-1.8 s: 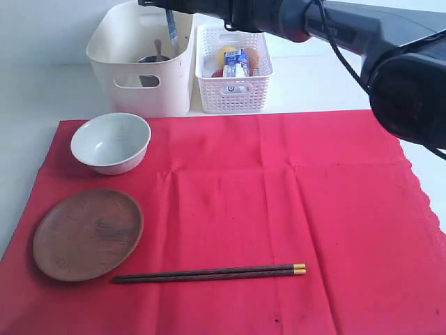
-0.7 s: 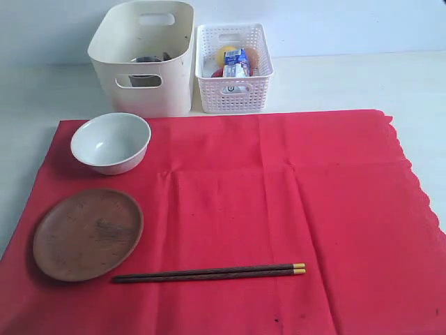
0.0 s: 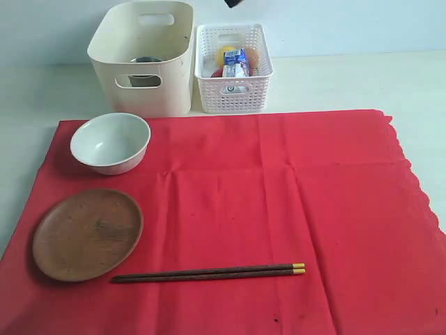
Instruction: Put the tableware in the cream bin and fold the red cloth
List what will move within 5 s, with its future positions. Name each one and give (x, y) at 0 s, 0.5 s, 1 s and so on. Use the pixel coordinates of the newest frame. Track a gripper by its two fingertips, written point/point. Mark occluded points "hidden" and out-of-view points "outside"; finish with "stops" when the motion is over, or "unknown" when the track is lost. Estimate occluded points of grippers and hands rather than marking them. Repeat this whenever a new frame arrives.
dark gold-tipped chopstick: (209, 271) (209, 271) (209, 271) (209, 271) (209, 271) (211, 275) (212, 283) (213, 288) (214, 293) (216, 295) (219, 294)
dark gold-tipped chopstick: (208, 276) (208, 276) (208, 276) (208, 276) (209, 276) (210, 282) (213, 294) (213, 298) (215, 301) (217, 301) (220, 300)
robot's right gripper: (228, 2)/(228, 1) (199, 92)/(199, 92) (194, 208)/(194, 207) (174, 293)/(180, 266) (184, 311)/(194, 249) (197, 290)/(198, 283) (196, 299)/(199, 280) (198, 306)/(201, 287) (199, 308)/(201, 295) (210, 319)/(214, 291) (228, 309)/(230, 296)

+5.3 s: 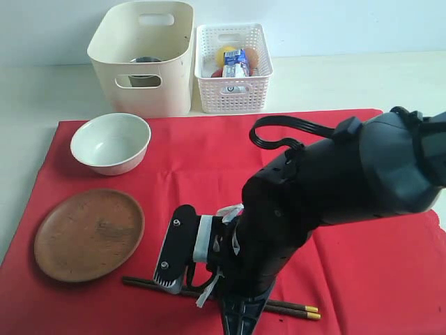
dark gold-tipped chopstick: (220, 294) (224, 294) (226, 295) (226, 295) (229, 288) (229, 287) (230, 286) (231, 285) (231, 289) (235, 287) (236, 284)
dark gold-tipped chopstick: (222, 299) (226, 300) (227, 301) (227, 301) (226, 291) (227, 291) (230, 291) (231, 291) (231, 294) (235, 292) (237, 290)
robot's right gripper: (229, 310)/(231, 297) (232, 292)/(232, 292) (229, 288)/(232, 277) (239, 326)/(248, 284) (244, 308)/(246, 297) (243, 317)/(249, 290) (245, 323)/(252, 286) (240, 310)/(246, 277) (243, 304)/(245, 291) (246, 276)/(246, 276) (242, 292)/(249, 267)

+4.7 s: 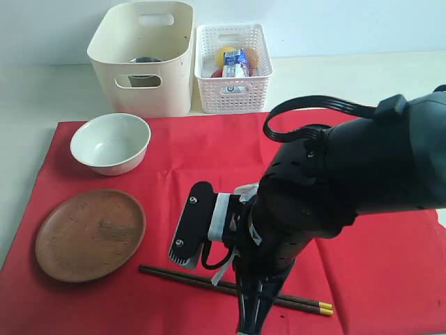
dark gold-tipped chopstick: (236, 286) (237, 283) (238, 281) (241, 268) (243, 258) (243, 259) (241, 264) (241, 265) (245, 264) (250, 247) (248, 260)
dark gold-tipped chopstick: (236, 291) (237, 289) (239, 286) (243, 274) (246, 267) (246, 269) (245, 271) (245, 271) (248, 269) (252, 266) (252, 266)
robot's right gripper: (248, 273)/(248, 272) (241, 303)/(250, 271) (244, 294)/(247, 282) (250, 271)/(250, 270) (249, 275)/(252, 264) (242, 282)/(251, 251) (245, 283)/(252, 259) (248, 277)/(251, 266) (252, 276)/(255, 265) (257, 261)/(257, 260) (239, 271)/(250, 241)

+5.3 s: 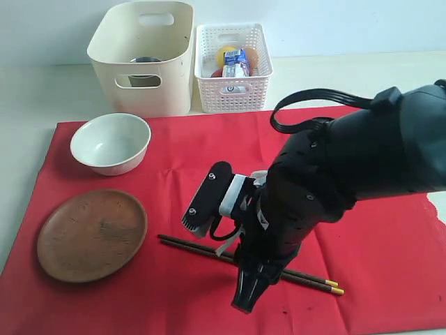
dark gold-tipped chopstick: (248, 260) (248, 263) (248, 264) (249, 265) (249, 265) (249, 265) (247, 269) (260, 268) (260, 264) stops
dark gold-tipped chopstick: (252, 266) (251, 271) (252, 272) (253, 273) (253, 273) (253, 273) (254, 278) (250, 274) (251, 271) (253, 269) (255, 268)
robot's right gripper: (248, 274)/(260, 244) (253, 290)/(263, 264) (255, 283)/(259, 271) (256, 263)/(256, 262) (237, 261)/(244, 251) (243, 290)/(261, 264) (249, 284)/(255, 275) (253, 272)/(256, 267) (244, 271)/(252, 262) (244, 278)/(252, 268) (238, 275)/(258, 247)

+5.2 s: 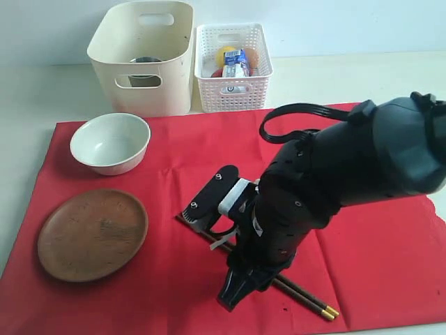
dark gold-tipped chopstick: (258, 264) (259, 265) (263, 264) (263, 264) (262, 264) (261, 264) (261, 262) (262, 255) (266, 236) (267, 232) (267, 232)
dark gold-tipped chopstick: (255, 267) (256, 268) (259, 268) (259, 268) (258, 267) (257, 267) (257, 265) (258, 258) (262, 240) (263, 236) (263, 236)
robot's right gripper: (245, 282)/(264, 254) (251, 272)/(257, 263) (258, 263)/(258, 263) (249, 279)/(265, 259) (253, 264)/(257, 259) (253, 263)/(264, 253) (256, 268)/(264, 261) (255, 263)/(261, 254) (260, 233)/(260, 233) (268, 223)/(268, 223) (246, 239)/(261, 226)

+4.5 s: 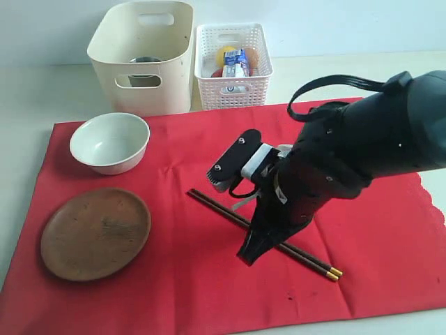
dark gold-tipped chopstick: (267, 232) (267, 232) (266, 234) (263, 242) (268, 245) (268, 247) (266, 248) (270, 245) (274, 243) stops
dark gold-tipped chopstick: (263, 236) (263, 236) (262, 238) (260, 245) (265, 248) (264, 251) (262, 252) (266, 249) (270, 246) stops
robot's right gripper: (268, 223)/(268, 223) (246, 239)/(261, 226) (245, 247)/(267, 226) (255, 246)/(262, 239) (259, 248)/(266, 241) (262, 245)/(263, 245) (245, 249)/(270, 229) (256, 248)/(264, 242) (270, 235)/(270, 235) (255, 239)/(277, 224) (265, 247)/(273, 241)

